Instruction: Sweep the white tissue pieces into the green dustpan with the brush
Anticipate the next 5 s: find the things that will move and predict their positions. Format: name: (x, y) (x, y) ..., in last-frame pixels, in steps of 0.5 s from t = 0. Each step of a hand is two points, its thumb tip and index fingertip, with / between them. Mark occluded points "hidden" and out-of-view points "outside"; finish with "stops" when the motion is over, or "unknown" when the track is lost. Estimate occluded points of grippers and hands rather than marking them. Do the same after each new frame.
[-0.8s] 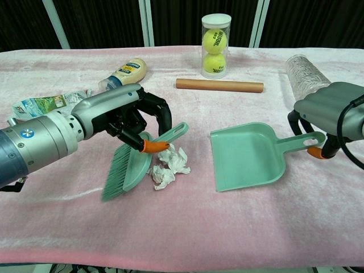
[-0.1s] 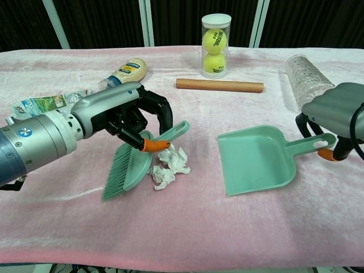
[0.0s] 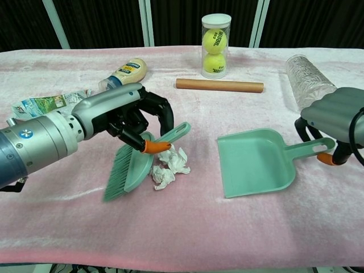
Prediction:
green hand brush: (139, 162) (157, 164) (177, 165) (209, 151) (216, 138) (191, 134) (187, 148) (221, 156) (238, 139) (183, 118) (131, 102)
green dustpan: (263, 162) (260, 164) (255, 166) (252, 168) (249, 170) (243, 173) (241, 173) (239, 175) (239, 179) (236, 178) (234, 178)
crumpled white tissue: (162, 177) hidden hidden hidden (218, 178) (221, 183) (218, 183) (221, 189) (229, 195) (226, 194) (224, 194)
crumpled white tissue: (179, 162) (179, 162) hidden hidden hidden (212, 166) (210, 165) hidden (227, 177) (225, 175) (223, 175)
crumpled white tissue: (167, 153) hidden hidden hidden (196, 150) (195, 154) (196, 154) hidden hidden hidden (211, 156)
left robot hand: (171, 146)/(168, 136) (190, 147)/(186, 138) (212, 148)/(207, 140) (247, 131)/(242, 121) (255, 116)/(250, 104) (227, 113)/(223, 103) (221, 130)/(217, 121) (260, 137)/(256, 125) (279, 119)/(273, 106) (221, 104)/(219, 91) (167, 96)/(167, 83)
right robot hand: (317, 156)/(308, 143) (313, 159)/(304, 146) (308, 161)/(299, 147) (305, 163)/(296, 150) (301, 166)/(293, 153) (295, 169)/(287, 155) (292, 168)/(284, 155) (292, 172)/(283, 159) (292, 175)/(283, 161) (290, 176)/(282, 161) (288, 177)/(280, 162)

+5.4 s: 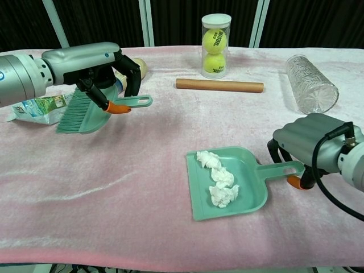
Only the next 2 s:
green hand brush: (96, 109) (89, 110) (73, 130) (78, 146) (79, 148)
crumpled white tissue: (224, 196) (228, 205) stops
crumpled white tissue: (209, 159) (204, 167) stops
left robot hand: (131, 109)/(133, 98) (125, 112)/(129, 101) (113, 137)/(118, 126) (97, 151)/(118, 125) (37, 137)/(70, 79)
right robot hand: (287, 179)/(279, 164) (291, 176)/(266, 144) (299, 171)/(264, 123) (308, 164)/(272, 116) (348, 144)/(310, 81)

